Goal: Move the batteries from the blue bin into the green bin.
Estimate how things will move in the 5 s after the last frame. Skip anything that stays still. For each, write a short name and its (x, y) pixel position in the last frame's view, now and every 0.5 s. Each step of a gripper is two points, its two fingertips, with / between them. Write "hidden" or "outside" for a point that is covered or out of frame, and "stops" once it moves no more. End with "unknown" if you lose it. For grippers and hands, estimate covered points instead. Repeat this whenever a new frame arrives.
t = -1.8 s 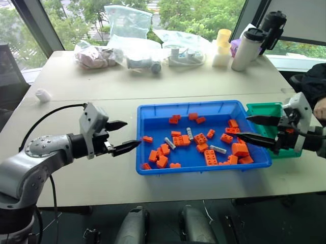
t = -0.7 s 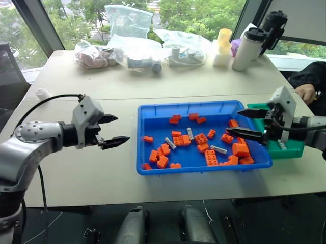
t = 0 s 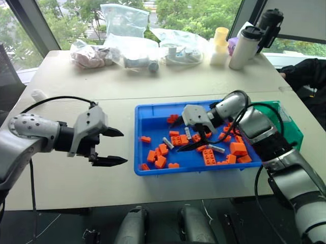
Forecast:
grey battery: (168, 143) (169, 143) (167, 143) (178, 110) (234, 99) (271, 111) (269, 124) hidden hidden hidden hidden
grey battery: (188, 133) hidden hidden (192, 133) (190, 133) (189, 132) (189, 133) (190, 133) (190, 133) (193, 134) (197, 135)
square orange brick: (176, 141) (177, 141) (175, 140) (177, 138) (178, 137) (177, 137) (178, 137) (178, 137) (178, 137) (181, 134) (184, 132)
small orange brick: (184, 139) (185, 139) hidden (188, 139) (187, 139) (186, 139) (187, 139) (187, 139) (187, 139) (190, 139) (192, 139)
left gripper: (124, 135)/(128, 161) (121, 139)/(126, 164) (123, 139)/(130, 163) (133, 125)/(141, 149) (156, 110)/(162, 134) (166, 107)/(172, 130) (162, 107)/(168, 130) (155, 112)/(159, 136) (152, 117)/(157, 142) stops
right gripper: (170, 128)/(177, 151) (162, 135)/(174, 155) (161, 137)/(170, 151) (174, 103)/(177, 118) (234, 93)/(225, 104) (274, 100)/(257, 108) (270, 97)/(250, 107) (236, 104)/(220, 119) (201, 112)/(191, 128) (187, 116)/(183, 129) (187, 116)/(186, 128)

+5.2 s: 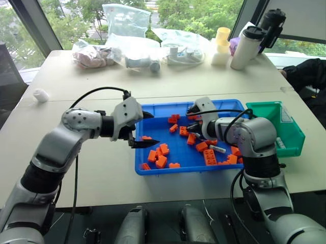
grey battery: (197, 135) (198, 136) (199, 136) (198, 135) (226, 115) (280, 108) (273, 131) hidden hidden hidden (275, 141)
grey battery: (218, 149) (218, 149) (218, 149) (222, 148) stops
small orange brick: (192, 139) (192, 139) (192, 139) (190, 138) (188, 145) stops
orange brick: (201, 146) (201, 146) (202, 147) (208, 148) (210, 148) (207, 148) stops
left gripper: (154, 116)/(160, 141) (153, 119)/(157, 144) (154, 121)/(158, 146) (154, 121)/(158, 146) (159, 113)/(163, 138) (185, 89)/(192, 115) (179, 98)/(184, 123) (172, 109)/(175, 135) (170, 112)/(173, 138) stops
right gripper: (187, 115)/(186, 128) (212, 124)/(201, 134) (202, 129)/(195, 142) (199, 130)/(195, 137) (221, 105)/(210, 111) (286, 105)/(277, 109) (271, 110)/(261, 124) (238, 123)/(229, 139) (235, 127)/(223, 145) (229, 135)/(226, 158) (225, 133)/(223, 156)

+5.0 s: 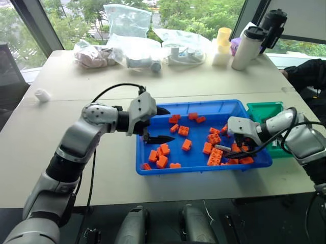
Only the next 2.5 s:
grey battery: (223, 148) (222, 148) (224, 144) (237, 126) (274, 121) (271, 129)
left gripper: (171, 113)/(175, 139) (170, 114)/(174, 139) (171, 113)/(175, 138) (175, 110)/(179, 135) (192, 103)/(196, 128) (179, 102)/(184, 127)
right gripper: (225, 133)/(223, 156) (226, 135)/(225, 153) (221, 140)/(222, 146) (238, 122)/(235, 127) (282, 114)/(273, 118) (289, 98)/(270, 107)

